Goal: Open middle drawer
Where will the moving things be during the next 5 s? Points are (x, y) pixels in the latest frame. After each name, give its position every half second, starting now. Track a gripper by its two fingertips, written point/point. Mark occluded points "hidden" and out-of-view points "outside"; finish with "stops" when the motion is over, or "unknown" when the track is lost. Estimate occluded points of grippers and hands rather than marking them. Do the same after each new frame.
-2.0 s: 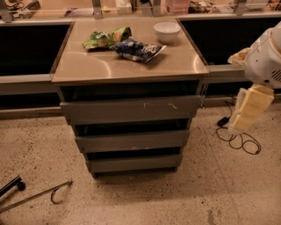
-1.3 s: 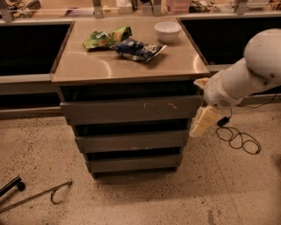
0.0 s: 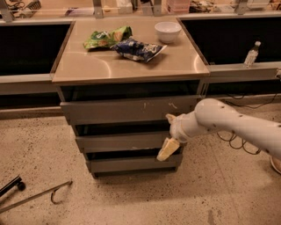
gray drawer: (133, 138) (133, 138) (133, 138) (133, 138) (133, 138) (133, 138) (133, 138) (133, 138) (133, 140) (133, 143) (133, 144)
robot gripper: (166, 116)/(159, 159) (155, 127)/(150, 168) (151, 131)/(146, 170) (152, 130)/(145, 167) (152, 128)/(145, 164) (151, 127)/(143, 163) (146, 126)/(139, 162) (145, 127)/(139, 163) (142, 133)/(139, 167) (140, 139)/(139, 171) (139, 141)/(139, 173)

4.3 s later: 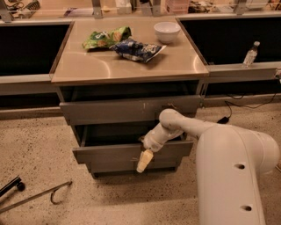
gray drawer: (133, 143) (133, 143) (133, 145) (133, 147) (133, 149) (133, 149) (133, 149) (133, 151) (133, 154) (134, 157) (134, 159)
robot gripper: (140, 139)/(139, 171) (139, 140)/(139, 172) (139, 143)/(139, 175) (140, 145)/(137, 181) (142, 145)/(136, 183) (141, 146)/(134, 184) (138, 148)/(132, 184) (137, 153)/(131, 191) (138, 160)/(132, 197) (140, 165)/(133, 203) (139, 168)/(133, 207)

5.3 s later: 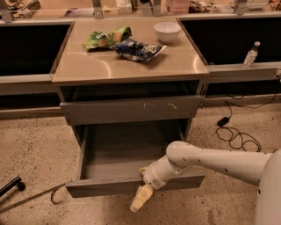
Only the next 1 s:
robot gripper: (139, 171)/(133, 210) (138, 175)/(132, 216) (137, 179)/(131, 222)

